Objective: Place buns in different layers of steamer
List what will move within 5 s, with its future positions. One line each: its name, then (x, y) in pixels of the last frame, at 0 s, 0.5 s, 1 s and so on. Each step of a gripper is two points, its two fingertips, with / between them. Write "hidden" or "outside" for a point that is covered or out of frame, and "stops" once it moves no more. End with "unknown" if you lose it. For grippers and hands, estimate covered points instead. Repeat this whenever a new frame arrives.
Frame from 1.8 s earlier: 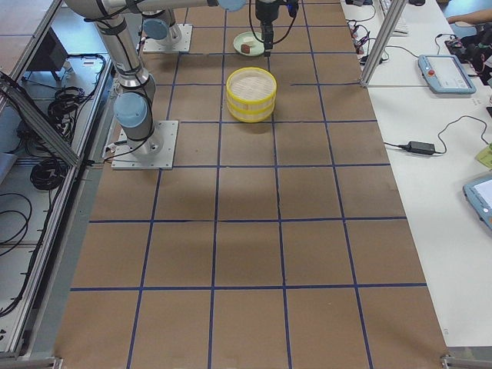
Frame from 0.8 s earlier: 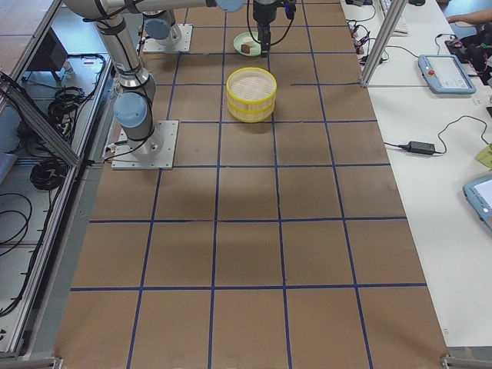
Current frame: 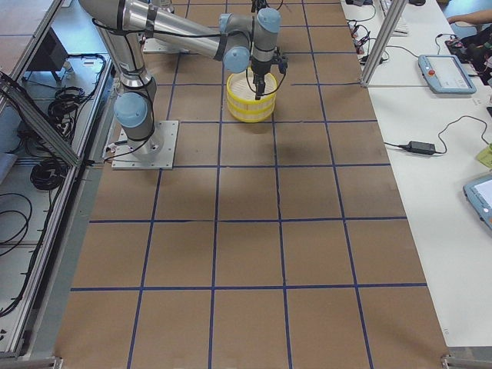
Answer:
yellow steamer layer: (251, 89) (251, 89) (251, 89) (252, 89) (254, 89) (255, 89) (257, 103) (259, 117) (261, 131) (260, 131) (259, 126)
right gripper: (258, 100)/(258, 94) (257, 103)/(257, 97) (255, 107)/(256, 101) (254, 109)/(256, 104) (256, 108)/(257, 103) (258, 107)/(258, 103) (260, 121)/(260, 118) (262, 136)/(262, 132) (264, 150)/(264, 146) (263, 151)/(264, 147) (263, 145)/(264, 141)
left gripper: (252, 18)/(257, 18) (251, 23)/(256, 23) (250, 28)/(256, 28) (250, 32)/(256, 32) (252, 32)/(257, 32) (254, 32)/(259, 32) (256, 41)/(260, 42) (258, 50)/(261, 53) (259, 59)/(261, 63) stops

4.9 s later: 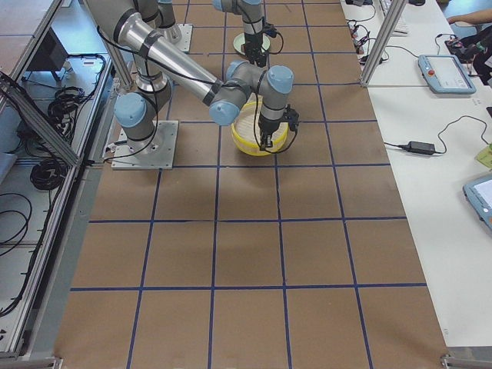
yellow steamer layer: (260, 131) (258, 114) (257, 100) (254, 93) (251, 88) stops
right gripper: (262, 151)/(263, 147) (264, 132)/(265, 128) (265, 117)/(266, 113) (262, 109)/(263, 105) (260, 102)/(261, 98) (259, 103)/(260, 99) (259, 103)/(260, 99) (260, 106)/(261, 99) (265, 98)/(266, 91) (271, 87)/(271, 80) (271, 76)/(272, 70)
left gripper: (256, 68)/(261, 70) (259, 48)/(263, 50) (259, 37)/(263, 38) (252, 41)/(257, 42) (247, 45)/(252, 46) (246, 46)/(251, 47) (247, 44)/(252, 46) (256, 31)/(260, 31) (259, 49)/(263, 50) (261, 72)/(265, 74) outside

